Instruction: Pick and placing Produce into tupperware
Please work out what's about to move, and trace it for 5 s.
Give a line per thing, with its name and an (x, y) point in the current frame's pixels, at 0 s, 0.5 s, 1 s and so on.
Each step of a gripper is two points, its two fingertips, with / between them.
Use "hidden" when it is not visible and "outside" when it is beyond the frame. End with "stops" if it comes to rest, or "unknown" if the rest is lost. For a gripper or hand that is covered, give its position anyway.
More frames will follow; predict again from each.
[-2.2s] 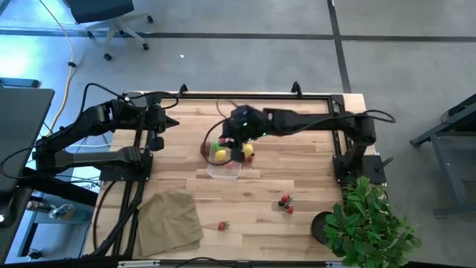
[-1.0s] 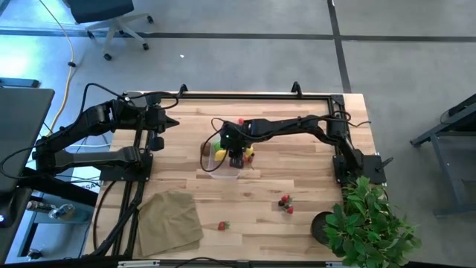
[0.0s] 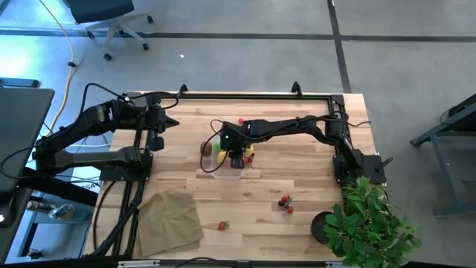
robot's right gripper: (229, 157)/(229, 152) (228, 157)/(229, 150) (227, 157)/(227, 151) (219, 132)/(222, 125) (240, 97)/(246, 94) (239, 115)/(245, 112) (237, 118)/(243, 116) (237, 120)/(245, 117) stops

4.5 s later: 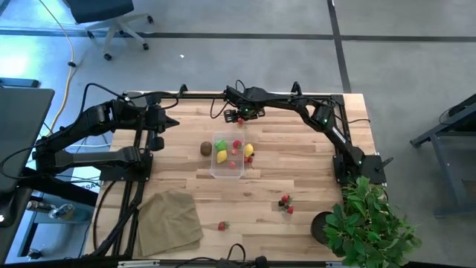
small red strawberry: (241, 121) (241, 121) (241, 121) (242, 121) (243, 120) (243, 120) (243, 120) (243, 120) (244, 119) (242, 110) (236, 102)
robot's right gripper: (236, 120)/(245, 119) (236, 120)/(245, 119) (238, 122)/(245, 121) (241, 122)/(247, 121) (240, 120)/(246, 120) (240, 120)/(246, 120) (240, 121)/(245, 121) (241, 122)/(246, 121) (242, 123)/(246, 122) (239, 111)/(243, 110) (235, 104)/(237, 101)

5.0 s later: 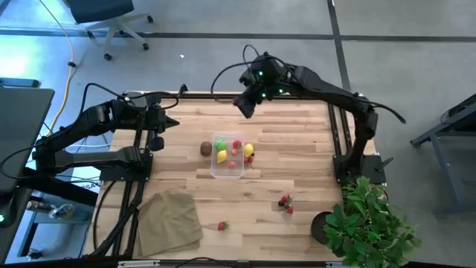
small red strawberry: (236, 102) hidden hidden hidden hidden hidden hidden (231, 155) stops
robot's right gripper: (235, 104)/(237, 101) (224, 139)/(225, 134) (227, 158)/(228, 154) (228, 159)/(229, 155) (228, 157)/(229, 152) (227, 157)/(229, 153) (228, 158)/(229, 151) (232, 146)/(234, 139) (253, 144)/(254, 136) (261, 143)/(263, 133) (278, 138)/(280, 127)

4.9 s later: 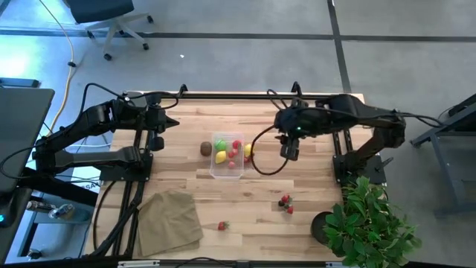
robot's right gripper: (277, 138)/(279, 127) (282, 149)/(284, 140) (296, 184)/(296, 176) (289, 192)/(287, 184) (286, 202)/(284, 194) (286, 202)/(283, 194) (285, 202)/(283, 194) (285, 201)/(284, 193) (285, 200)/(284, 194) (283, 195)/(281, 189) (265, 179)/(265, 172)

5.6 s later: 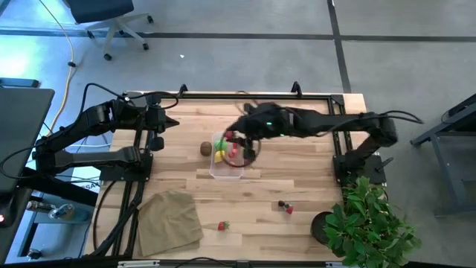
strawberry with green leaves: (230, 135) hidden hidden hidden hidden hidden (231, 151) stops
robot's right gripper: (227, 140)/(227, 132) (226, 158)/(226, 152) (228, 162)/(228, 157) (228, 161)/(228, 156) (228, 160)/(228, 155) (228, 160)/(228, 151) (224, 154)/(224, 145) (246, 149)/(247, 140) (272, 174)/(278, 170) (274, 189)/(281, 184) (274, 201)/(280, 193)

